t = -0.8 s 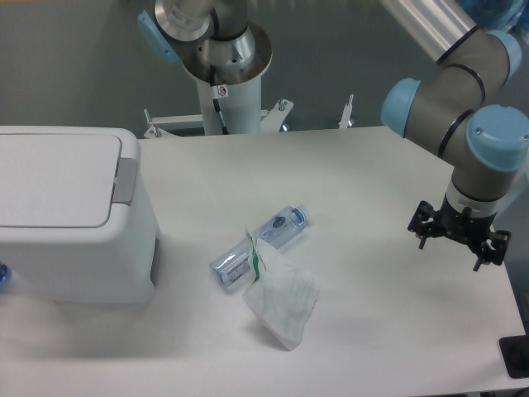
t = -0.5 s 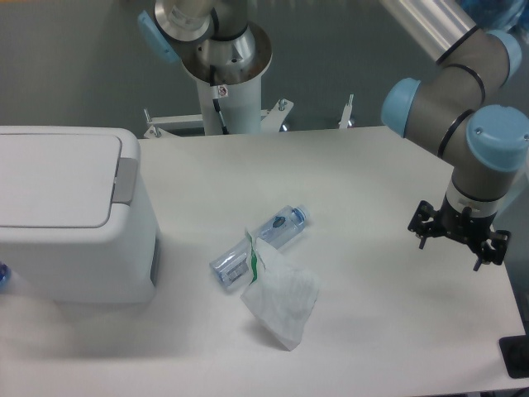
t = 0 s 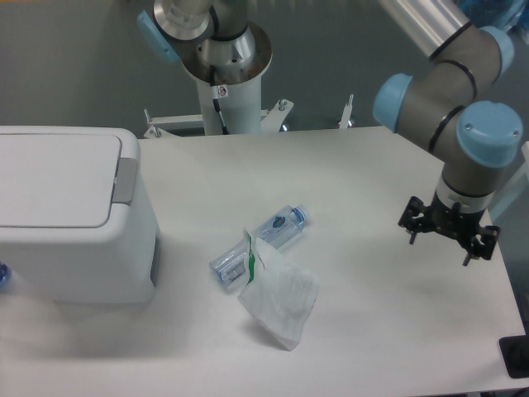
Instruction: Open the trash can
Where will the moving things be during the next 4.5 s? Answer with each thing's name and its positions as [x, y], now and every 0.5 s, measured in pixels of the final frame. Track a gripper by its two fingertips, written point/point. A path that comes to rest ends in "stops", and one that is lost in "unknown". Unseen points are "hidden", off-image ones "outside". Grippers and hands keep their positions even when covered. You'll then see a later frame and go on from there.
white trash can lid: [56, 180] [56, 180] [56, 180] [56, 180] [56, 180] [50, 174] [37, 159] hidden hidden hidden
black two-finger gripper: [411, 243]/[465, 265] [369, 228]/[422, 245] [274, 216]/[332, 235] [187, 201]/[249, 223] [134, 189]/[198, 211] [123, 184]/[185, 207] [125, 185]/[186, 207] [125, 187]/[187, 209] [165, 200]/[228, 220] [238, 222]/[303, 239]

